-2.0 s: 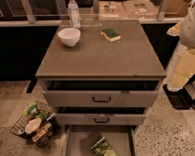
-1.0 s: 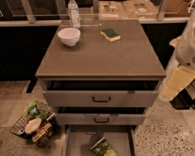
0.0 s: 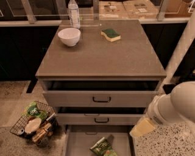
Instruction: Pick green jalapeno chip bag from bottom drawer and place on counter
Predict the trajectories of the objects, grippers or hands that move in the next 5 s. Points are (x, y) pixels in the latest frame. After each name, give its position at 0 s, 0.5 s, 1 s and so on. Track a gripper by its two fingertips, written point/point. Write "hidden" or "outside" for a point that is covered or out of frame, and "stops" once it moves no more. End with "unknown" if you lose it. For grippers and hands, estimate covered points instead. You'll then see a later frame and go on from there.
robot gripper: (132, 134)/(154, 98) (122, 139)/(146, 106) (118, 140)/(142, 106) (119, 141)/(143, 109) (122, 144)/(147, 117) (125, 150)/(150, 126) (122, 153)/(147, 131) (119, 155)/(140, 137) (118, 154)/(138, 136) (113, 153)/(131, 137) (109, 153)/(125, 138)

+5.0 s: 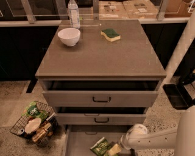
green jalapeno chip bag: (106, 151) (106, 151) (106, 151) (106, 151) (106, 151) (104, 153) (103, 154) (103, 155) (104, 155) (106, 154) (108, 154)
robot gripper: (109, 153)/(125, 138) (107, 155)/(122, 141) (105, 155)/(119, 144) (103, 155)/(116, 145) (101, 155)/(114, 146) (101, 155)/(110, 149) (102, 155)/(107, 152) (103, 155)/(106, 153) (103, 155)/(107, 153) (104, 155)/(108, 152) (107, 155)/(111, 153)

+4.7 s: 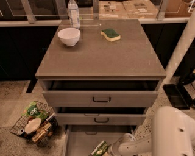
green jalapeno chip bag: (107, 154) (108, 155) (110, 155) (113, 155) (120, 154) (119, 153) (123, 148) (130, 139) (136, 128) (138, 119) (136, 110)
robot gripper: (104, 155)/(109, 150) (108, 155)/(112, 155) (110, 155)/(115, 155) (114, 155)/(119, 155) (121, 155)/(126, 153) (119, 155)/(125, 152) (121, 151)/(128, 144) (125, 141)/(135, 133) (131, 131)/(141, 122) (133, 121)/(144, 112) (132, 113)/(143, 104)

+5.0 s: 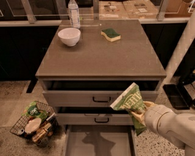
green jalapeno chip bag: (136, 110) (137, 109) (139, 102) (141, 92) (144, 89) (142, 87) (142, 85) (142, 83) (142, 73) (141, 47) (144, 27)
robot gripper: (132, 113)/(143, 104) (132, 112)/(143, 102) (133, 105)/(145, 96) (136, 96)/(148, 87) (139, 93)/(150, 84) (136, 90)/(146, 81) (135, 89)/(144, 80) (134, 88)/(144, 78) (133, 79)/(143, 66) (133, 53)/(143, 41) (136, 31)/(147, 22)

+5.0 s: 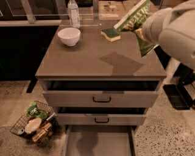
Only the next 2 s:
green jalapeno chip bag: (144, 27) (144, 30) (142, 34) (141, 36) (140, 36)
robot gripper: (136, 31)/(147, 22) (138, 32)/(147, 24) (137, 36)/(146, 27) (135, 38)/(144, 30) (135, 38)/(144, 30)

